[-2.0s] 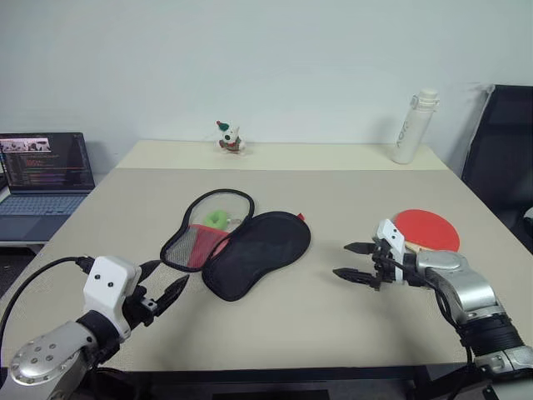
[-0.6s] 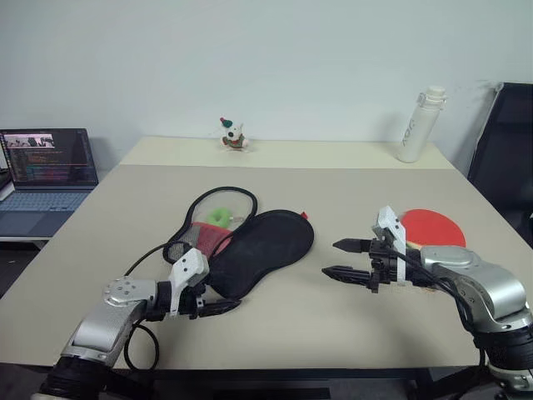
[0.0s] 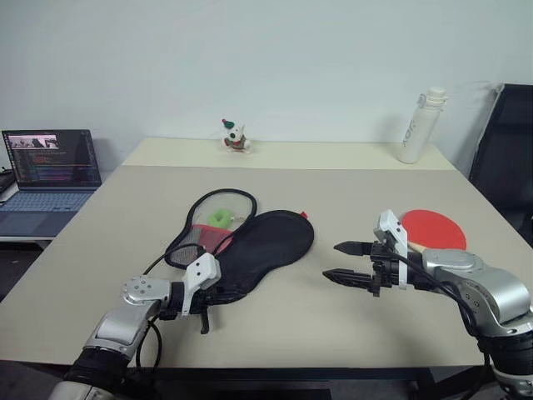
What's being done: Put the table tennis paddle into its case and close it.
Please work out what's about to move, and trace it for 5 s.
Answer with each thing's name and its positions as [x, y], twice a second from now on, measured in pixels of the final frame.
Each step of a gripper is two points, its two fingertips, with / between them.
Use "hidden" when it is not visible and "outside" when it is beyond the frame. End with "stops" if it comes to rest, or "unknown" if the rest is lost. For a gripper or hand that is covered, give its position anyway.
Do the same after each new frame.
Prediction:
red and black paddle case: [236, 244] [259, 229] [259, 228] [259, 228] [263, 228] [264, 228] [284, 228] [301, 226] [305, 227] [311, 229] [316, 230]
green ring zipper pull: [218, 219] [228, 216] [228, 216] [228, 216] [229, 216] [231, 216] [249, 215] [267, 213] [270, 213] [273, 213] [275, 213]
left gripper: [242, 289]/[247, 294] [288, 252]/[292, 257] [253, 251]/[263, 261] [207, 250]/[225, 267] [204, 246]/[222, 264] [209, 241]/[226, 260] [224, 237]/[240, 258] [235, 234]/[250, 256] [242, 236]/[257, 258] [253, 238]/[269, 258] [264, 239]/[281, 259]
right gripper: [333, 247]/[322, 273] [341, 241]/[330, 265] [332, 237]/[317, 256] [317, 233]/[299, 244] [309, 238]/[295, 244] [302, 240]/[295, 244] [320, 241]/[317, 245] [339, 238]/[336, 241] [344, 235]/[339, 240] [347, 234]/[337, 243] [350, 233]/[335, 246]

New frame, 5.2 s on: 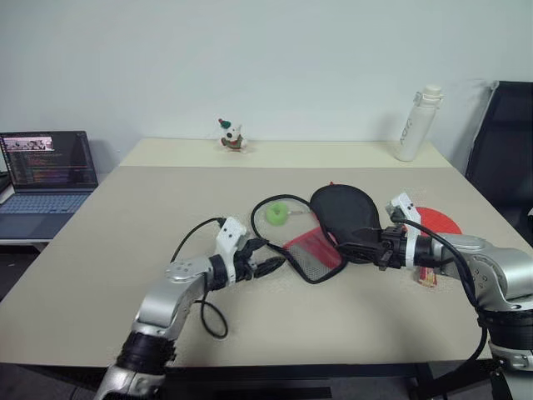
red and black paddle case: [318, 231] [318, 231] [318, 231] [309, 231] [285, 230] [282, 231] stops
red table tennis paddle: [428, 239] [428, 239] [428, 239] [428, 239] [428, 239] [428, 239] [428, 239] [427, 238] [424, 237] [422, 236] [388, 212]
green ring zipper pull: [277, 213] [277, 213] [277, 213] [273, 213] [265, 214] stops
left gripper: [269, 240]/[286, 259] [269, 239]/[280, 248] [269, 235]/[274, 238] [258, 226]/[263, 229] [228, 229]/[233, 233] [223, 231]/[230, 234] [211, 233]/[222, 236] [206, 225]/[226, 240] [249, 207]/[265, 235] [252, 205]/[268, 234] [228, 211]/[247, 236]
right gripper: [351, 233]/[335, 248] [350, 236]/[336, 250] [346, 237]/[335, 253] [344, 235]/[332, 253] [346, 235]/[333, 252] [346, 236]/[333, 253] [353, 236]/[338, 250] [386, 232]/[368, 239] [413, 233]/[400, 238] [424, 247]/[405, 251] [396, 227]/[384, 230]

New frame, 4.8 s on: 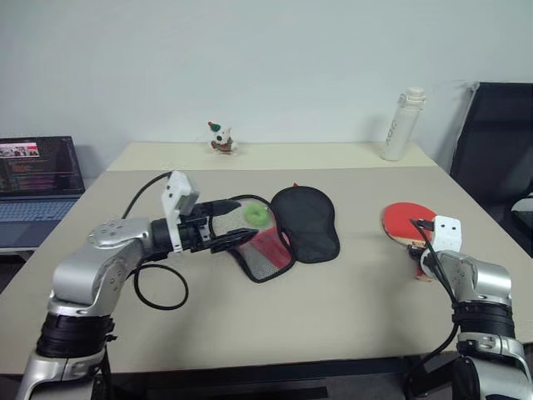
red and black paddle case: [280, 231] [280, 231] [280, 231] [280, 231] [280, 231] [281, 231] [292, 230] [312, 223] [312, 222] [311, 222] [305, 222]
red table tennis paddle: [416, 233] [346, 180] [307, 208] [306, 211] [305, 213] [311, 213] [316, 213] [313, 213] [311, 213] [311, 213] [304, 214]
left gripper: [242, 204]/[258, 231] [207, 221]/[231, 243] [209, 222]/[232, 244] [209, 223]/[232, 245] [197, 233]/[222, 251] [199, 247]/[208, 252] [239, 230]/[243, 234] [294, 190]/[298, 194] [275, 206]/[279, 208] [245, 212]/[249, 213] [234, 212]/[237, 215]
right gripper: [421, 245]/[409, 248] [358, 200]/[346, 202] [321, 227]/[309, 229] [319, 225]/[304, 227] [315, 205]/[293, 208] [313, 201]/[293, 217] [324, 207]/[305, 224] [346, 211]/[328, 226] [356, 208]/[334, 216] [338, 223]/[327, 227] [322, 227]/[317, 231]

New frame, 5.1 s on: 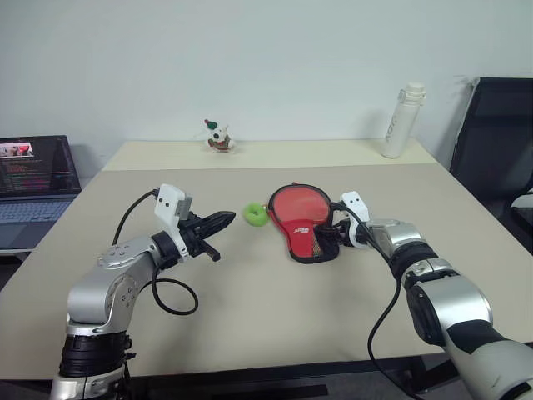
red and black paddle case: [304, 223] [298, 223] [279, 246] [281, 275] [284, 288] [285, 294] [285, 294] [286, 294] stops
red table tennis paddle: [302, 214] [297, 215] [278, 236] [279, 263] [282, 274] [283, 279] [283, 279] [284, 279] stops
green ring zipper pull: [256, 214] [252, 215] [233, 223] [232, 231] [237, 236] [238, 239] [238, 239] [239, 239] [244, 238] stops
left gripper: [232, 212]/[236, 215] [215, 259]/[219, 262] [212, 290]/[215, 293] [211, 304]/[215, 307] [209, 303]/[213, 306] [209, 302]/[212, 306] [208, 296]/[211, 299] [199, 267]/[205, 271] [203, 237]/[219, 246] [221, 225]/[244, 236] [238, 232]/[252, 240]
right gripper: [320, 227]/[315, 231] [312, 233]/[308, 236] [287, 255]/[283, 258] [296, 288]/[292, 291] [305, 303]/[302, 307] [307, 304]/[304, 308] [306, 283]/[298, 289] [307, 242]/[284, 256] [281, 249]/[261, 272] [278, 264]/[260, 291] [278, 259]/[258, 283]

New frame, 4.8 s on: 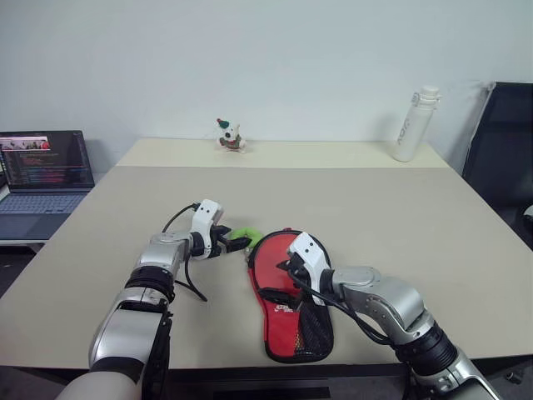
green ring zipper pull: [244, 238] [251, 238] [257, 208] [283, 209] [312, 212] [329, 221] [321, 239] stops
left gripper: [232, 229]/[252, 240] [247, 237]/[252, 239] [253, 208]/[258, 210] [279, 208]/[283, 211] [308, 210]/[312, 213] [322, 213]/[328, 218] [299, 207]/[313, 217] [273, 196]/[287, 210] [287, 235]/[299, 251] [284, 242]/[295, 259] [286, 243]/[297, 260]
right gripper: [276, 265]/[257, 291] [282, 249]/[261, 271] [281, 263]/[261, 287] [279, 274]/[259, 298] [279, 279]/[258, 303] [278, 279]/[259, 304] [280, 270]/[259, 294] [309, 230]/[289, 252] [326, 221]/[307, 240] [318, 228]/[303, 245] [319, 232]/[314, 240]

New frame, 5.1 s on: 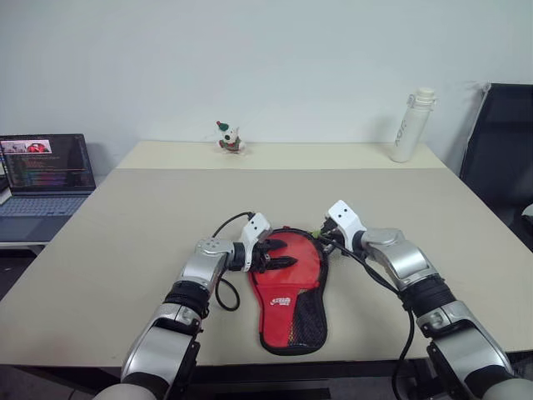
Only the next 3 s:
red and black paddle case: [288, 290] [291, 290] [294, 290] [297, 291] [300, 291] [290, 292] [295, 292]
red table tennis paddle: [288, 276] [291, 276] [294, 276] [297, 276] [299, 277] [289, 277] [294, 278]
green ring zipper pull: [323, 238] [354, 249] [360, 295] [365, 347] [367, 392] [319, 383] [325, 381]
left gripper: [287, 243]/[298, 260] [291, 245]/[301, 262] [294, 245]/[305, 261] [298, 244]/[309, 261] [301, 244]/[313, 260] [286, 248]/[297, 265] [209, 242]/[224, 261]
right gripper: [320, 233]/[316, 238] [356, 248]/[351, 252] [363, 295]/[359, 300] [369, 346]/[366, 352] [375, 392]/[372, 398] [339, 308]/[340, 332] [336, 227]/[331, 241]

